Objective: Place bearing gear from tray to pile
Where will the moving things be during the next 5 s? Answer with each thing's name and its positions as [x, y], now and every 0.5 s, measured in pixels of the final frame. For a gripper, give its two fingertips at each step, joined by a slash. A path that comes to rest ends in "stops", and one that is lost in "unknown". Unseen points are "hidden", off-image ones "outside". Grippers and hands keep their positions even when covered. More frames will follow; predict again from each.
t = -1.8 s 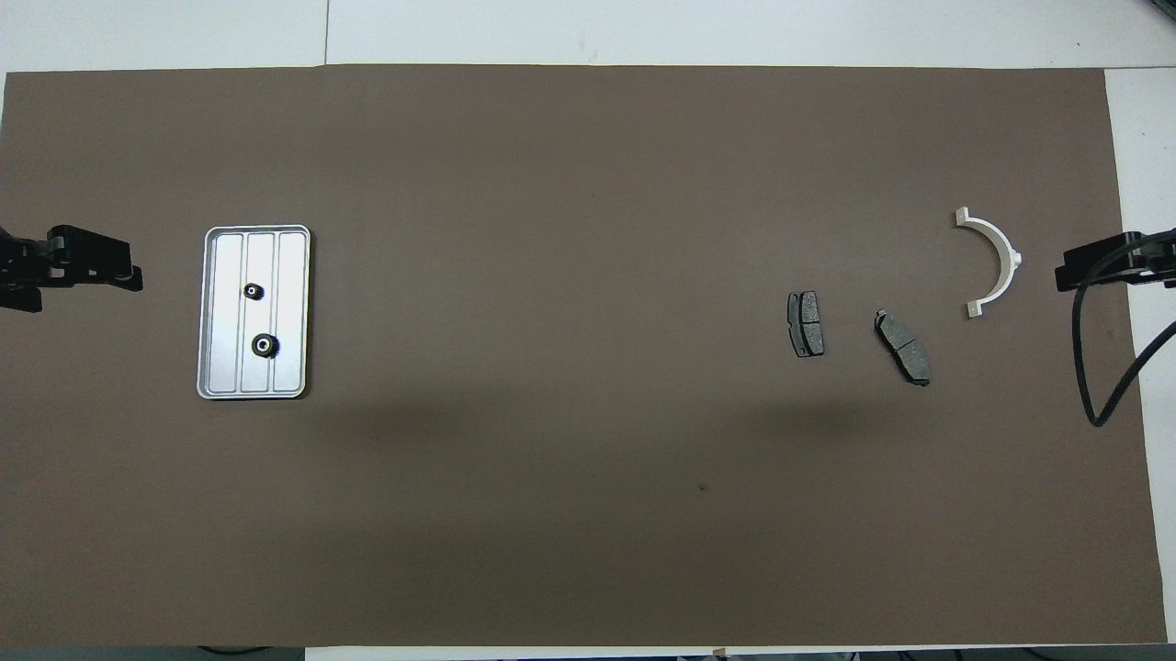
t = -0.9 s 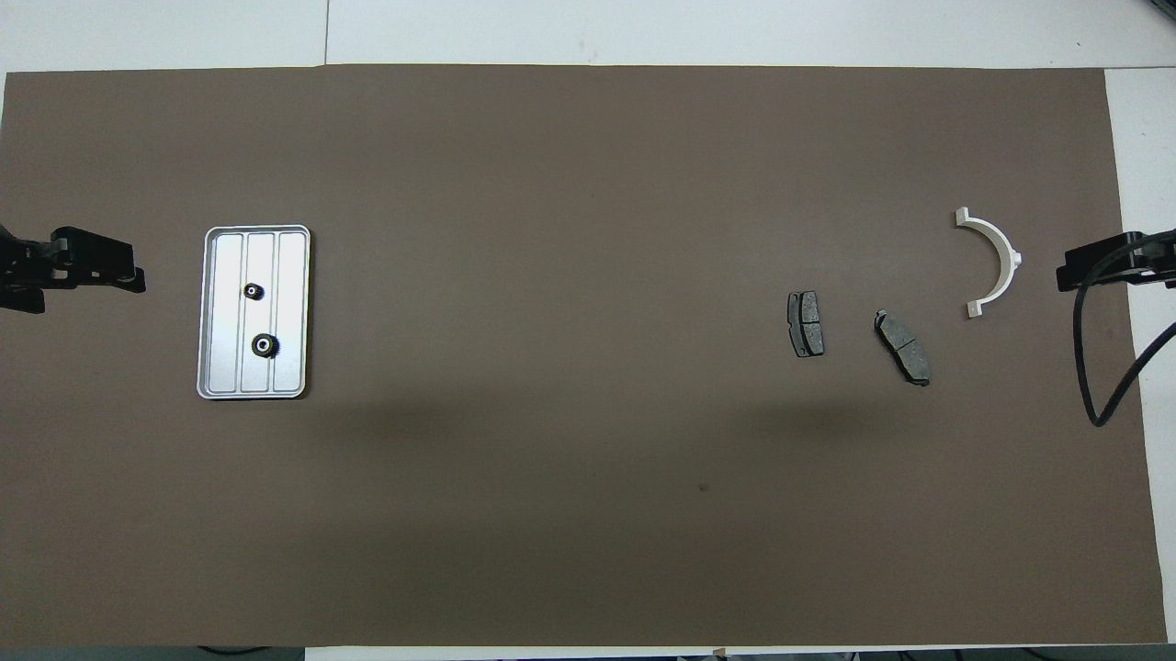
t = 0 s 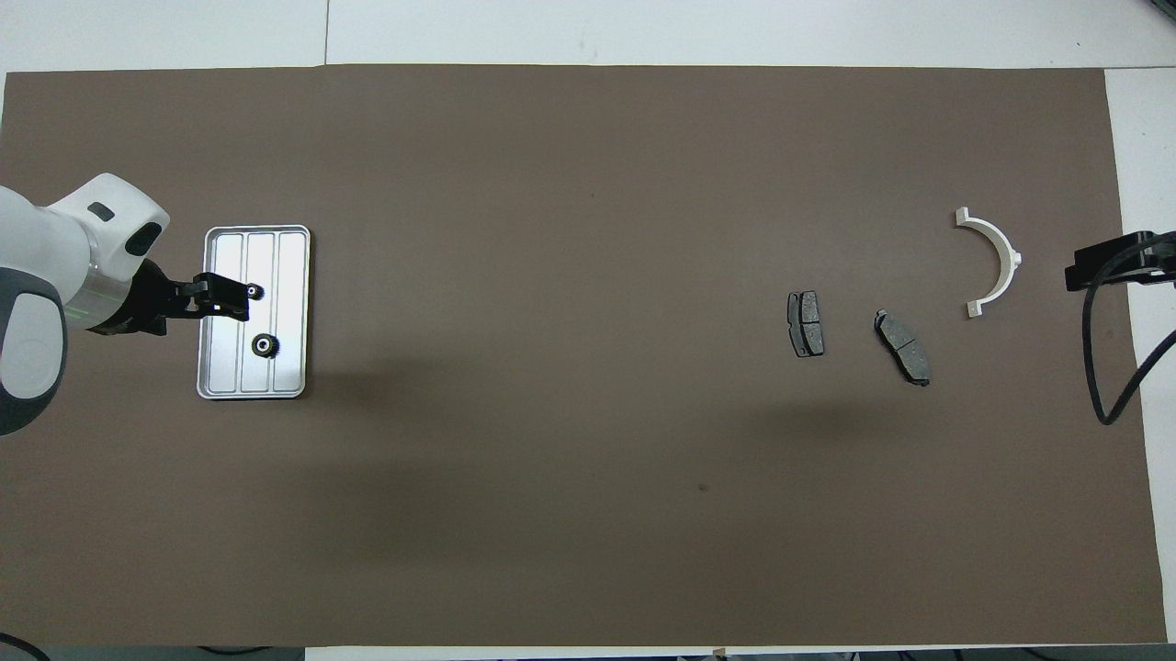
large black bearing gear: [265, 345] [265, 345] [265, 345] [265, 345] [265, 345] [265, 345] [265, 345] [279, 326] [298, 298] [391, 283] hidden
robot's left gripper: [240, 310]/[162, 324] [261, 328]/[188, 342] [267, 326]/[199, 341] [282, 334]/[223, 348] [287, 334]/[235, 346] [287, 331]/[236, 343] [282, 333]/[243, 342] [277, 333]/[254, 339] [269, 298]/[245, 306] [417, 266]/[395, 281] [550, 280]/[531, 294]

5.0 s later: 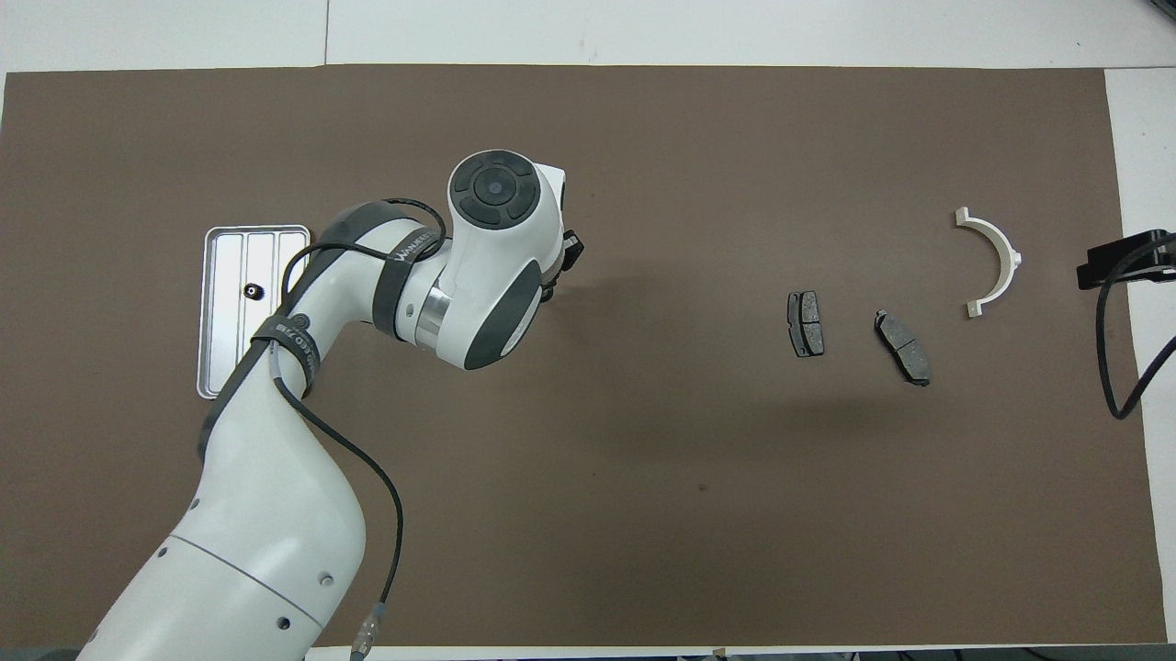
robot's left gripper: [549, 279]/[529, 292] [556, 280]/[537, 293] [558, 281]/[539, 294] [561, 276]/[530, 299] [514, 230]/[461, 271] [388, 210]/[320, 238] [322, 230]/[251, 244] [281, 257]/[220, 267] [277, 263]/[217, 271] [267, 271]/[214, 280] [270, 280]/[224, 287]
robot's right gripper: outside/[1089, 277] outside/[1088, 277] outside/[1087, 277] outside/[1087, 277] outside/[1085, 275] outside/[1083, 275] [1058, 220]/[970, 222] [859, 186]/[778, 186] [679, 249]/[608, 240] [631, 262]/[562, 251] [594, 282]/[527, 272]

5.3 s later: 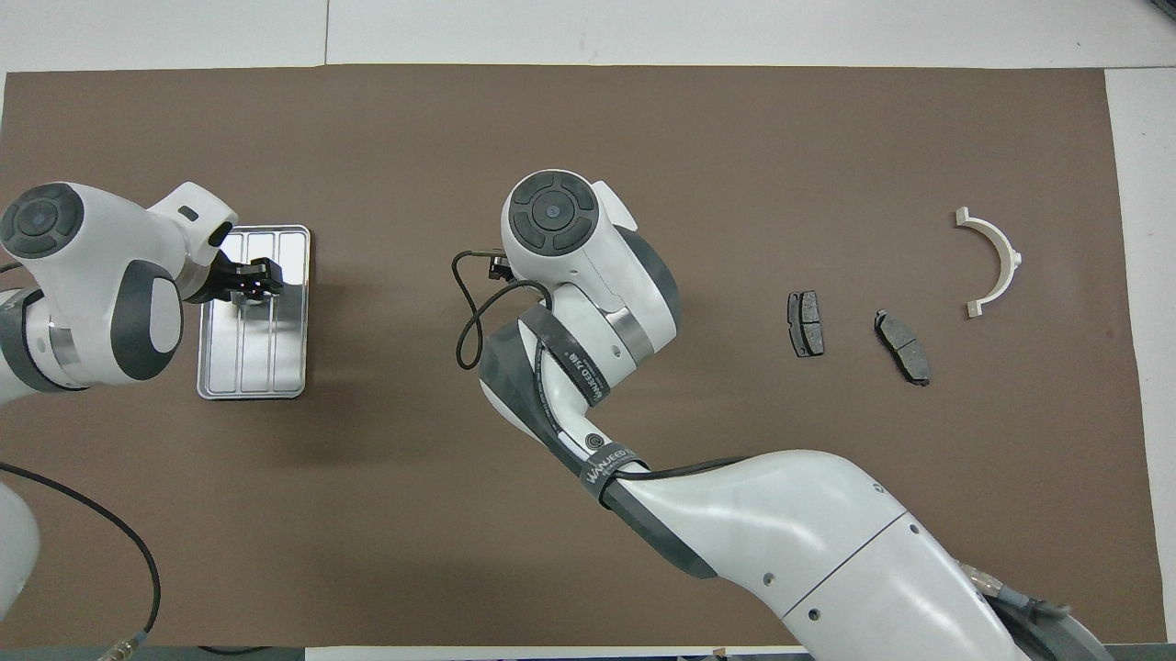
small black bearing gear: [254, 290] [254, 290] [257, 290] [255, 285] [251, 269] [323, 255] [410, 263] hidden hidden hidden [573, 303]
robot's left gripper: [272, 283]/[226, 291] [271, 287]/[233, 293] [267, 287]/[251, 290] [264, 281]/[248, 285] [264, 265]/[248, 270] [328, 251]/[313, 259] [465, 262]/[452, 273] [585, 301]/[572, 311] [582, 296]/[570, 306] [581, 297]/[569, 307] [579, 281]/[538, 316]
robot's right gripper: [586, 285]/[521, 276] [581, 282]/[517, 273] [587, 294]/[526, 285] [576, 298]/[528, 291] [561, 295]/[538, 292] [646, 223]/[621, 222] [863, 157]/[837, 163] [975, 215]/[949, 220] [944, 253]/[920, 258] [935, 255]/[911, 261] [928, 254]/[905, 259]

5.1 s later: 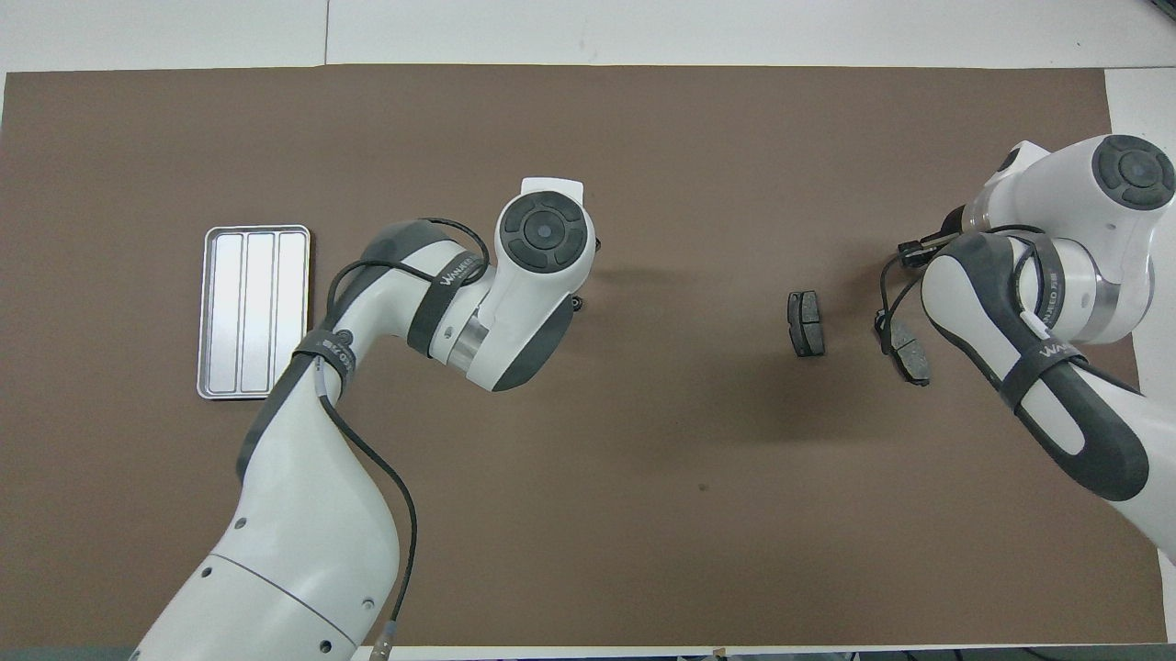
robot's left gripper: [571, 257]/[522, 300] [402, 196]/[335, 246] [177, 233]/[82, 272] [117, 259]/[17, 292] [123, 278]/[22, 307] [148, 294]/[51, 321] [155, 294]/[57, 321] [170, 295]/[71, 319] stops
robot's right gripper: [927, 254]/[904, 259] [928, 254]/[905, 259] [927, 255]/[904, 260] [921, 259]/[898, 264] [931, 256]/[887, 266] [972, 229]/[900, 241] [834, 232]/[753, 238] [692, 274]/[616, 271] [625, 265]/[555, 260] [615, 276]/[550, 274] [613, 289]/[550, 290]

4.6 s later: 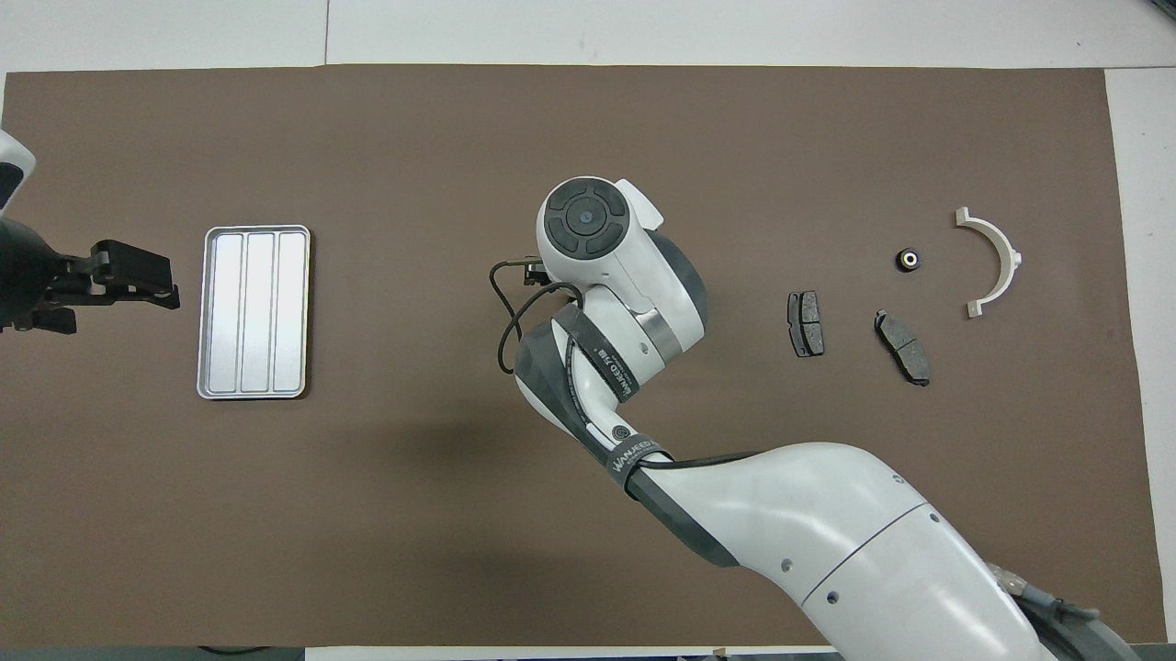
robot's right gripper: [617, 280]/[554, 279] [606, 294]/[543, 295] [605, 304]/[542, 306] [603, 307]/[549, 308] [602, 303]/[550, 303] [603, 304]/[551, 305] [602, 304]/[550, 304] [599, 305]/[554, 305] [592, 305]/[560, 306] [584, 305]/[569, 305] [620, 261]/[604, 260]

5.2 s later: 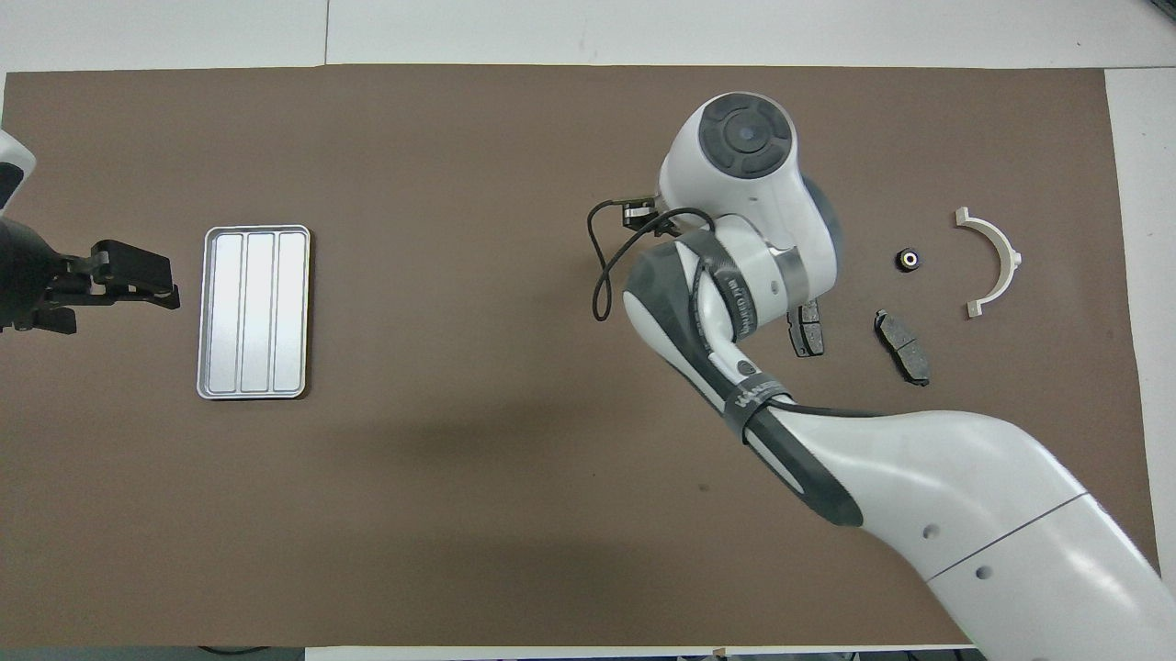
robot's right gripper: [676, 228]/[659, 228] [855, 196]/[839, 200] [859, 216]/[843, 220] [857, 240]/[841, 244] [853, 261]/[838, 264] [854, 273]/[839, 277] [863, 277]/[831, 284] [877, 261]/[827, 272] [929, 217]/[859, 230] [1061, 227]/[966, 241] [1124, 280]/[1020, 291]

